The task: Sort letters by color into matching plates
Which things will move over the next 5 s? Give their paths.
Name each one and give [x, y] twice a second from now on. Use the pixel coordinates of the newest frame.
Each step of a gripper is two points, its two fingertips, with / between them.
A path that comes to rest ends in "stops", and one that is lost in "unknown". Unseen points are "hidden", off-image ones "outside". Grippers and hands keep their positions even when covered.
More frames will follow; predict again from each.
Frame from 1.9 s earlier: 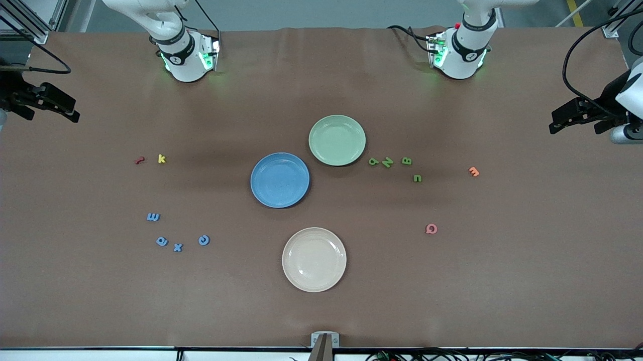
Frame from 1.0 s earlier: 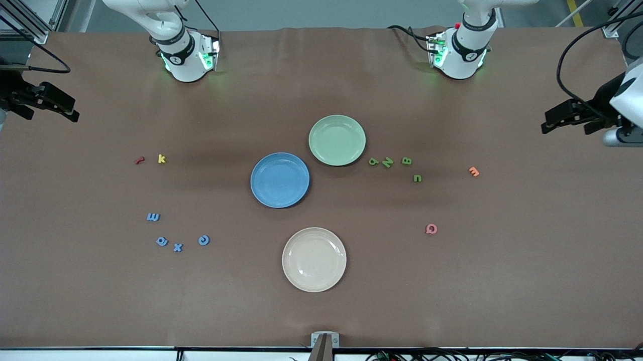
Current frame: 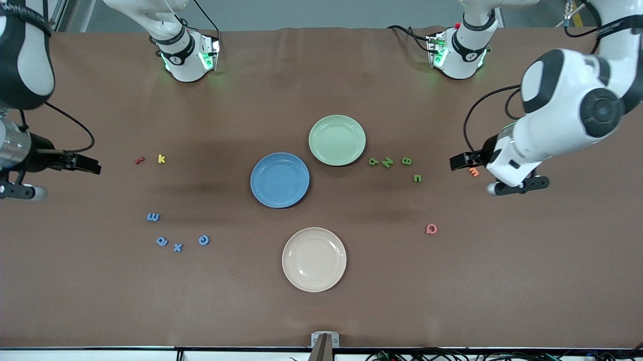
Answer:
robot's left gripper: [452, 168]/[483, 163] [421, 186]/[449, 178] [413, 185]/[438, 179] [410, 177]/[434, 172] [409, 180]/[429, 176] [410, 180]/[426, 178] [412, 179]/[421, 178] [413, 181]/[420, 180] [393, 167]/[401, 166] [355, 142]/[362, 141] [345, 131]/[352, 130]
robot's right gripper: [64, 168]/[99, 171] [105, 198]/[134, 201] [131, 210]/[153, 212] [136, 213]/[158, 216] [141, 216]/[162, 218] [146, 217]/[160, 219] [150, 217]/[160, 219] [203, 205]/[214, 209] [267, 181]/[277, 187] [269, 181]/[278, 187] [246, 194]/[260, 201]

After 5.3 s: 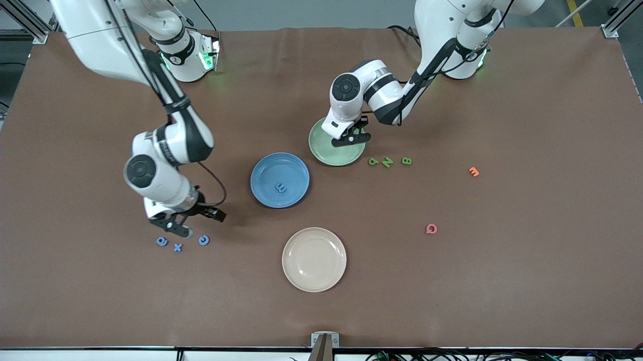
robot's left gripper: [343, 131]/[351, 130] [337, 138]/[357, 134] [358, 158]/[382, 153] [380, 160]/[405, 156] [389, 162]/[413, 160] [395, 162]/[419, 160] [398, 161]/[418, 160] [402, 163]/[414, 162] [403, 163]/[412, 163] [402, 167]/[412, 167] [388, 159]/[397, 158]
robot's right gripper: [201, 209]/[223, 218] [160, 222]/[185, 227] [148, 232]/[173, 236] [147, 238]/[170, 241] [152, 238]/[172, 241] [156, 240]/[169, 242] [157, 241]/[168, 243] [156, 242]/[167, 244] [173, 233]/[183, 237] [264, 193]/[274, 199] [286, 179]/[295, 185]

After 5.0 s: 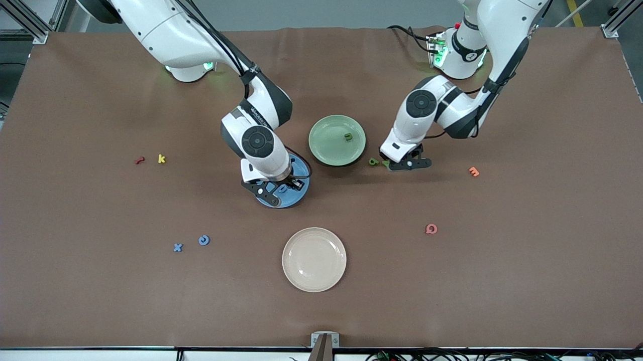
robot's left gripper: [391, 161]/[400, 160] [363, 144]/[372, 143] [339, 132]/[348, 130] [333, 126]/[342, 124] [334, 127]/[345, 125] [336, 142]/[359, 137] [361, 162]/[385, 158] [371, 166]/[395, 162] [377, 164]/[400, 162] [378, 163]/[400, 161] [383, 165]/[404, 162]
robot's right gripper: [285, 179]/[294, 185] [290, 175]/[299, 181] [282, 173]/[303, 186] [242, 200]/[266, 212] [179, 227]/[206, 230] [160, 241]/[186, 238] [162, 248]/[184, 245] [166, 247]/[186, 246] [171, 248]/[182, 248] [172, 249]/[180, 248] [182, 238]/[190, 240]

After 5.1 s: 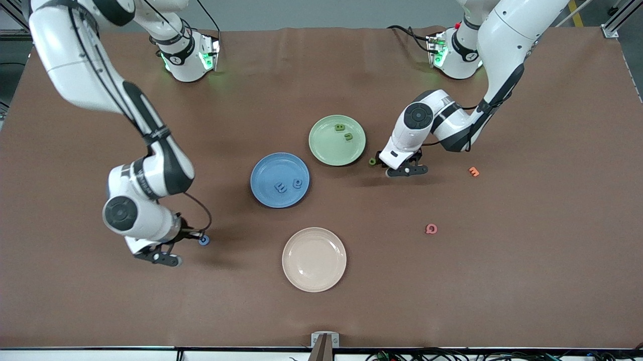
robot's left gripper: [383, 165]/[405, 163] [385, 164]/[400, 163] [385, 164]/[396, 163] [383, 165]/[395, 164] [365, 156]/[377, 153] [337, 141]/[348, 138] [327, 140]/[338, 138] [320, 141]/[331, 138] [315, 142]/[336, 137] [324, 158]/[348, 151] [348, 169]/[372, 160]
robot's right gripper: [191, 234]/[198, 236] [249, 191]/[256, 193] [273, 171]/[280, 174] [277, 167]/[288, 171] [265, 173]/[288, 181] [215, 206]/[240, 210] [192, 225]/[215, 228] [193, 233]/[212, 236] [195, 235]/[213, 238] stops

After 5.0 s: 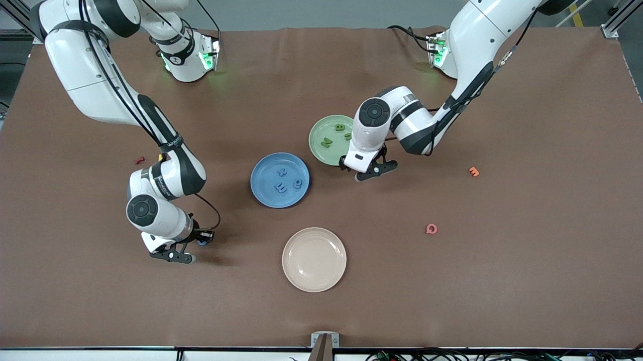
blue letter G: [204, 240] hidden hidden hidden hidden hidden [265, 178] stops
robot's left gripper: [349, 168]/[372, 160] [357, 162]/[379, 154] [359, 159]/[381, 152] [363, 163]/[385, 156] [364, 164]/[385, 157] [364, 162]/[383, 156] [365, 162]/[381, 157] [367, 164]/[381, 160] [370, 164]/[379, 162] [370, 167]/[379, 164] [352, 152]/[361, 149]
robot's right gripper: [199, 238]/[209, 239] [204, 228]/[214, 230] [258, 184]/[267, 188] [270, 164]/[279, 168] [261, 170]/[270, 174] [251, 170]/[272, 180] [213, 176]/[239, 185] [167, 174]/[198, 180] [121, 166]/[155, 168] [80, 153]/[117, 155] [68, 138]/[107, 139]

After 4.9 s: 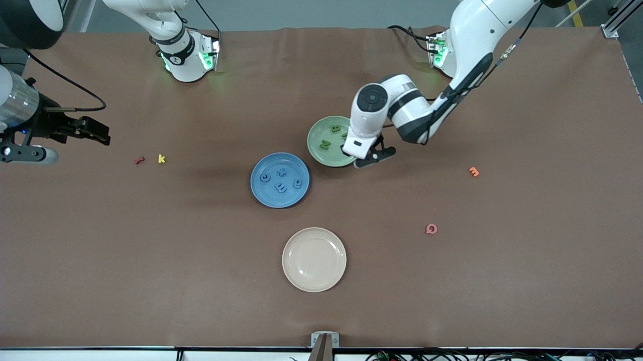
robot's left gripper: [354, 155]/[363, 151] [336, 141]/[345, 138] [333, 147]/[341, 144] [329, 151]/[344, 145] [332, 159]/[355, 150] [373, 172]/[400, 163] [430, 165]/[462, 157] [512, 152]/[548, 146] [578, 148]/[615, 143] [574, 150]/[611, 147] [583, 147]/[622, 144]
robot's right gripper: [68, 140]/[108, 141] [62, 133]/[101, 135] [51, 131]/[91, 133] [46, 125]/[87, 128] [47, 118]/[87, 121] [42, 110]/[83, 113] [42, 106]/[81, 108] [35, 106]/[75, 106] stops

